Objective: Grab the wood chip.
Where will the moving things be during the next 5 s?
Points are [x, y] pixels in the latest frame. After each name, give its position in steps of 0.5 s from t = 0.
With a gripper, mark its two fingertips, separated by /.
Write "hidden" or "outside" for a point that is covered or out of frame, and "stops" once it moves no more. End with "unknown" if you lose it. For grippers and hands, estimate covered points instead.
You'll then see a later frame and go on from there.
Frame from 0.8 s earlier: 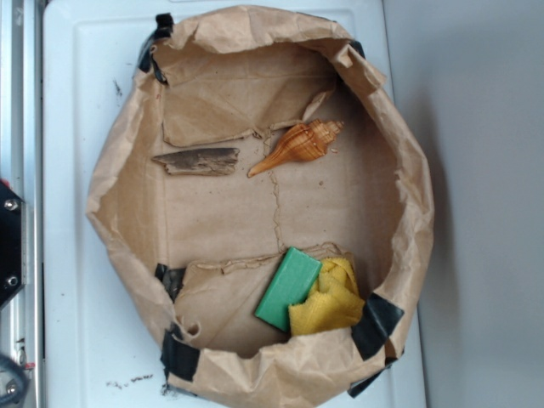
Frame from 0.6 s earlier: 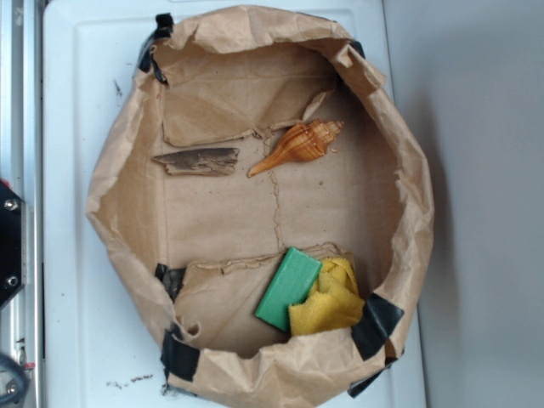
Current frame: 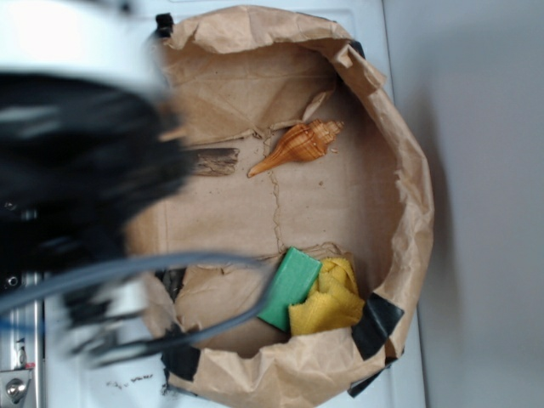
brown wood chip: [199, 161] hidden hidden hidden [199, 161] [199, 161] [199, 161] [199, 161] [199, 161] [207, 159] [213, 155]
black robot gripper: [122, 287]/[123, 206] [178, 246]/[183, 171] [213, 213]/[221, 146] [216, 193]/[225, 134] [218, 173]/[229, 122] [208, 172]/[215, 120] [201, 198]/[209, 142] [208, 207]/[214, 150] [223, 198]/[228, 143] [233, 186]/[238, 137] [240, 173]/[241, 138]

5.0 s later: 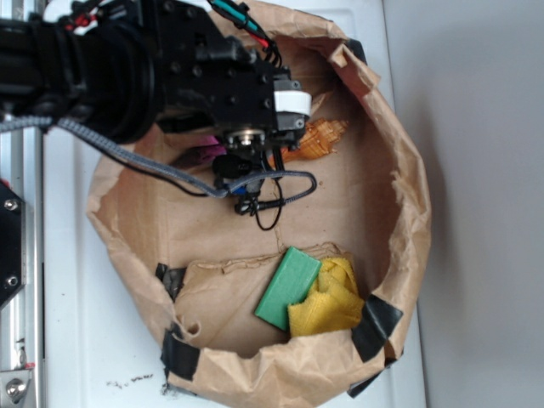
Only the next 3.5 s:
brown wood chip: [213, 155] [194, 158] [185, 162] [187, 165] [179, 164] [173, 164] [174, 161] [176, 158]
black robot gripper: [240, 173]/[241, 138] [239, 173]/[245, 136] [223, 178]/[231, 134] [190, 187]/[198, 135] [186, 198]/[188, 144] [185, 207]/[183, 152] [194, 198]/[193, 150] [202, 189]/[204, 147]

